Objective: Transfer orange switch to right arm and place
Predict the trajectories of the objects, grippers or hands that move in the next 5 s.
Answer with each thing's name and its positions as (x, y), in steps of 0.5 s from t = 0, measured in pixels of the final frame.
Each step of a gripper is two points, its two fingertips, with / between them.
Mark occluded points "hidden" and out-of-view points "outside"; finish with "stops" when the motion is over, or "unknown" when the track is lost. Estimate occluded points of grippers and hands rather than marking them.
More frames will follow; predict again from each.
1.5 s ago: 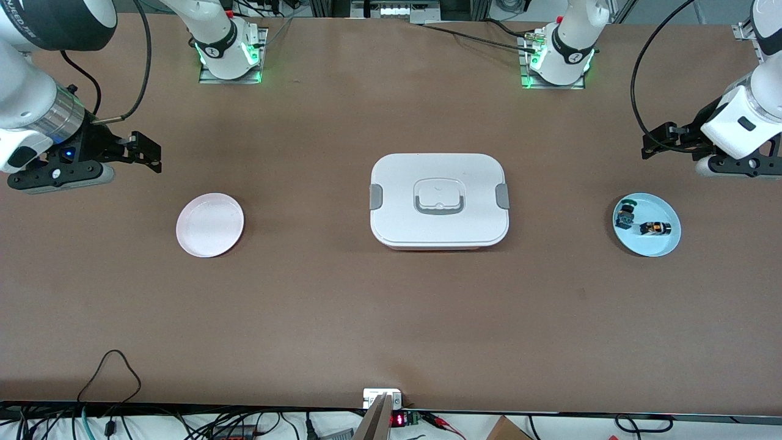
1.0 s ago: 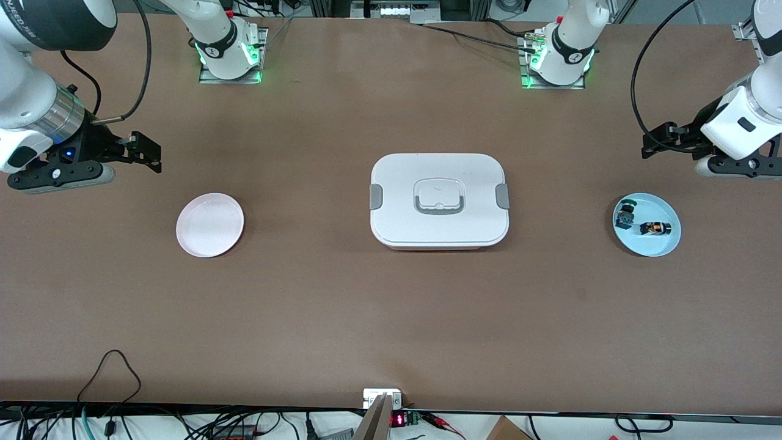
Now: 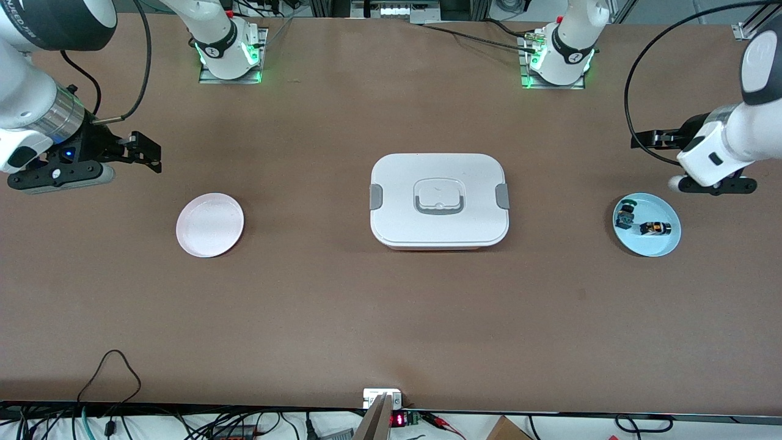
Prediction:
orange and black switch: (656, 229) (656, 229) (656, 229) (656, 229) (656, 229) (656, 229) (655, 227) (656, 219) (651, 211) (585, 213) (501, 213)
robot's left gripper: (634, 144)/(677, 144) (653, 154)/(693, 149) (673, 192)/(709, 189) (664, 222)/(697, 221) (654, 228)/(685, 232) (642, 228)/(670, 230) (641, 228)/(663, 230) (646, 218)/(667, 221) (642, 206)/(663, 218) (584, 202)/(596, 225) (493, 195)/(496, 228)

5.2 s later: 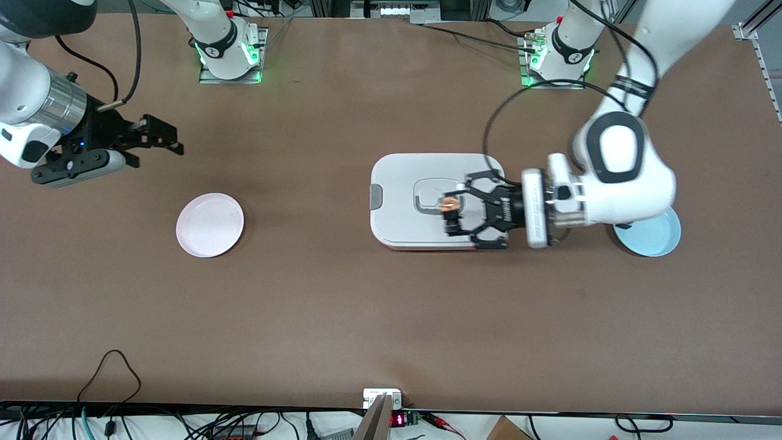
orange and black switch: (451, 214) (408, 201) (379, 194) (380, 194) (380, 195) (381, 195) (381, 196) (380, 196) (378, 197) (370, 199) (310, 197)
robot's left gripper: (441, 197)/(445, 231) (387, 181)/(392, 217) (372, 177)/(379, 212) (373, 178)/(379, 213) (373, 178)/(379, 213) (373, 178)/(379, 213) (373, 178)/(380, 214) (373, 179)/(380, 214) (377, 173)/(386, 220) (385, 170)/(394, 219) (472, 155)/(476, 202)
robot's right gripper: (143, 162)/(183, 151) (228, 145)/(245, 127) (298, 153)/(301, 138) (341, 168)/(340, 158) (368, 170)/(368, 160) (384, 180)/(384, 173) (390, 181)/(391, 178) (390, 181)/(391, 179) (387, 186)/(387, 183) (382, 187)/(381, 185) (324, 187)/(322, 183)

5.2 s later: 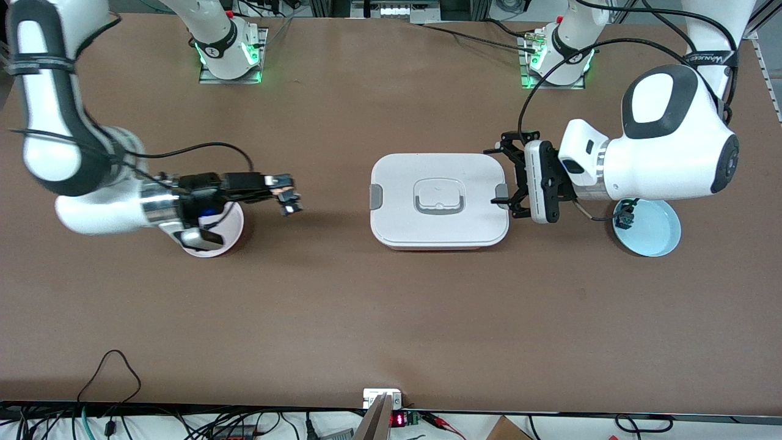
orange and black switch: (286, 196) (208, 181) (163, 185) (130, 181) (129, 175) (158, 192) (188, 213) (217, 229) (223, 230) stops
robot's left gripper: (487, 154)/(493, 198) (516, 172)/(539, 202) (564, 175)/(600, 193) (599, 155)/(644, 167) (655, 176)/(707, 178) (643, 183)/(691, 186) (650, 184)/(697, 185) (658, 172)/(707, 173) stops
robot's right gripper: (291, 182)/(289, 178) (210, 163)/(206, 158) (165, 176)/(170, 170) (128, 169)/(141, 165) (126, 163)/(141, 161) (158, 184)/(171, 182) (192, 207)/(204, 205) (213, 226)/(224, 224) stops

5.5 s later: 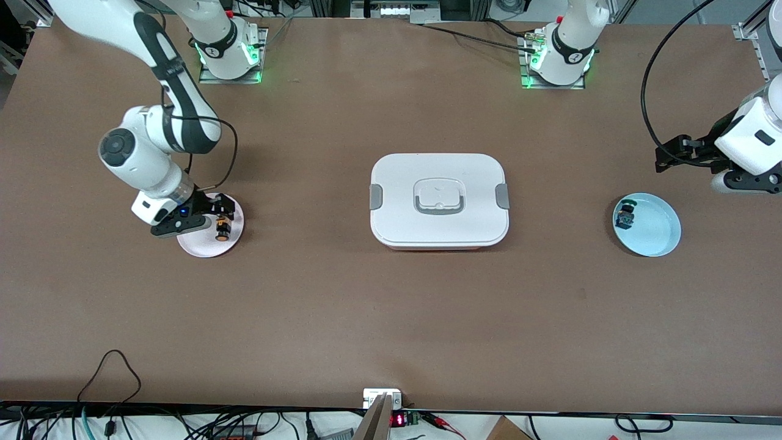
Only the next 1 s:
robot's left gripper: (659, 168)/(709, 169) (660, 163)/(710, 165) (655, 153)/(704, 154)
robot's right gripper: (199, 225)/(230, 218) (156, 197)/(195, 188) (90, 166)/(137, 157)

